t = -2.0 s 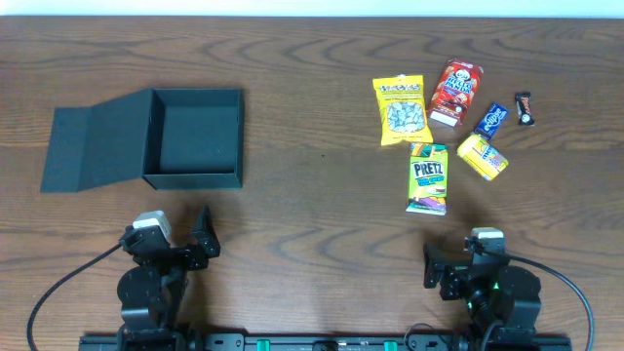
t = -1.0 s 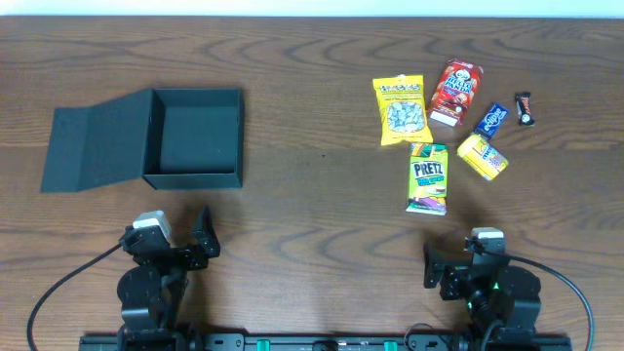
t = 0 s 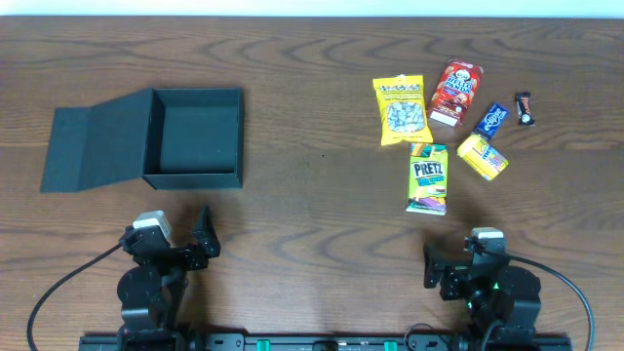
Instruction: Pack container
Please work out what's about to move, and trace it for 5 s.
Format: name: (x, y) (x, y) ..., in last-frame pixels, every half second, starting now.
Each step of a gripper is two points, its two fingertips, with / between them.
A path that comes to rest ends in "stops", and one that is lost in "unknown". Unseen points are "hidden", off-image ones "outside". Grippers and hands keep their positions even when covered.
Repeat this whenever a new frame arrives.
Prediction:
dark green box with hinged lid: (145, 140) (145, 140) (145, 140) (145, 140) (145, 140) (145, 140) (140, 133) (196, 120) (269, 105) (303, 106) (309, 119)
left gripper: (159, 214)/(206, 206) (155, 199)/(206, 195) (142, 148)/(190, 145) (185, 96)/(231, 96) (216, 123)/(253, 125) (221, 137)/(251, 138) (228, 139)/(242, 140) (255, 153)/(263, 157) (288, 169)/(292, 179) (300, 182)/(303, 194) (295, 193)/(298, 207)

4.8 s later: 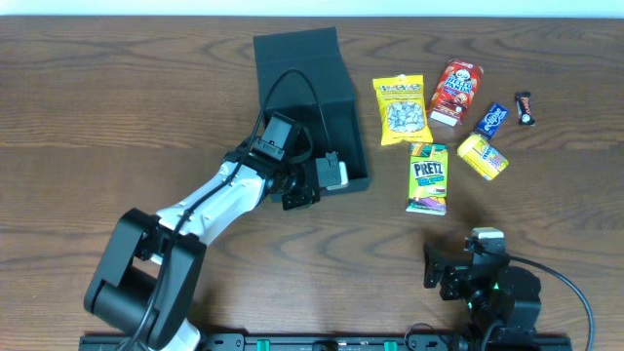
dark green box with hinged lid: (310, 114) (307, 126) stops
left gripper: (299, 189)/(302, 202) (290, 199)/(291, 214) (285, 184)/(291, 210) (291, 166)/(275, 203) (265, 146)/(273, 183) (226, 174)/(261, 190) (218, 179)/(254, 193) (211, 185)/(248, 196) stops
right gripper: (427, 245)/(472, 243) (427, 245)/(472, 243) (427, 245)/(472, 243) (427, 245)/(472, 243) (427, 245)/(472, 243) (427, 245)/(472, 243) (427, 245)/(472, 243) (427, 245)/(472, 243) (427, 245)/(472, 243) (423, 239)/(465, 239) (413, 226)/(451, 226)

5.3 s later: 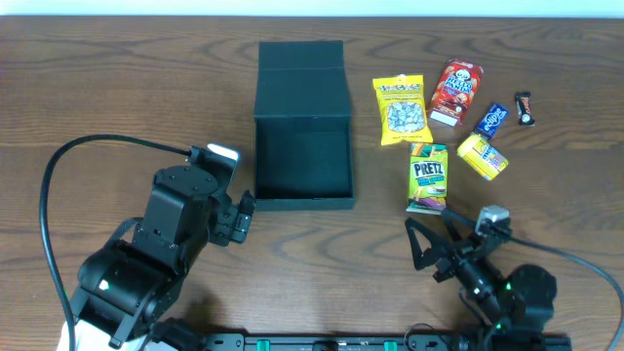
yellow candy bag: (402, 110) (402, 110) (402, 110) (402, 110) (402, 110) (400, 109) (398, 107) (402, 95) (410, 65) (339, 83) (293, 124)
right gripper: (408, 220)/(446, 212) (409, 165)/(440, 160) (408, 129)/(432, 124) (401, 129)/(421, 123) (399, 125)/(418, 121) (399, 123)/(415, 120) (402, 120)/(413, 118) (405, 109)/(413, 108) (414, 78)/(422, 79) (348, 92)/(356, 93) (299, 131)/(307, 130)

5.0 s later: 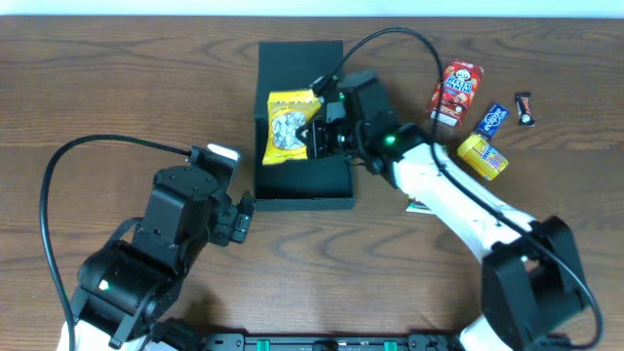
yellow candy bag: (290, 127) (286, 140) (283, 154) (283, 160) stops
right gripper: (296, 134)/(304, 133) (288, 141)/(298, 140) (279, 149)/(293, 147) (292, 135)/(303, 135) (294, 153)/(302, 153) (291, 156)/(299, 156) (369, 120)/(382, 119) (398, 156)/(441, 157) (400, 159)/(445, 161) (403, 162)/(449, 165) (406, 166)/(453, 170)

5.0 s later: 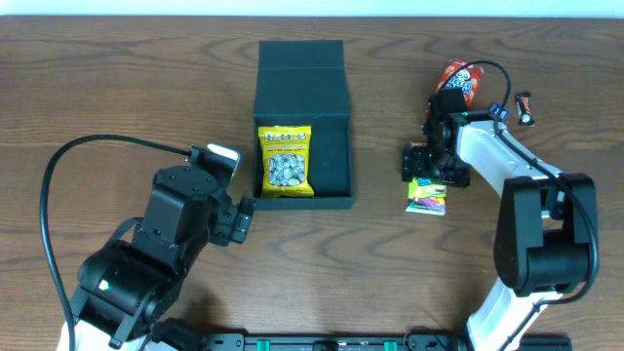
green Pretz box: (427, 178) (420, 165) (378, 116) (341, 123) (324, 146) (328, 164) stops
right gripper: (406, 166)/(453, 170) (402, 154)/(441, 157) (360, 112)/(398, 111) (323, 120)/(362, 118) (305, 139)/(345, 139) (307, 150)/(348, 152) (309, 139)/(340, 139) (311, 143)/(340, 143) (313, 146)/(340, 146) (354, 88)/(386, 91) (420, 61)/(464, 66)

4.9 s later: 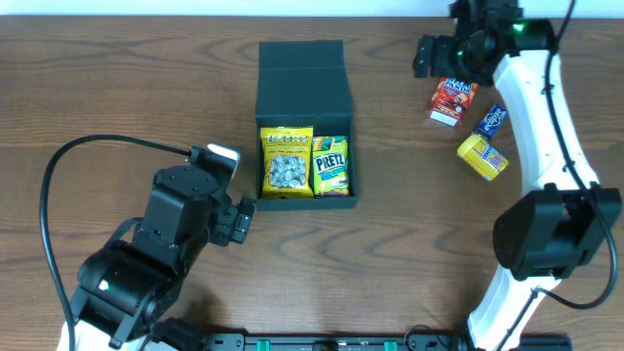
red Hello Panda box: (455, 93) (455, 93) (455, 93) (459, 98) (443, 96) (443, 96) (443, 96) (442, 94) (414, 94) (352, 103) (326, 128)
right gripper: (418, 64)/(462, 69) (429, 47)/(474, 55) (426, 69)/(471, 84) (427, 78)/(475, 98) (425, 82)/(474, 104) (422, 81)/(472, 105) (421, 88)/(466, 107) (424, 86)/(461, 103) (398, 87)/(435, 99) (334, 99)/(371, 101) (308, 121)/(345, 119)

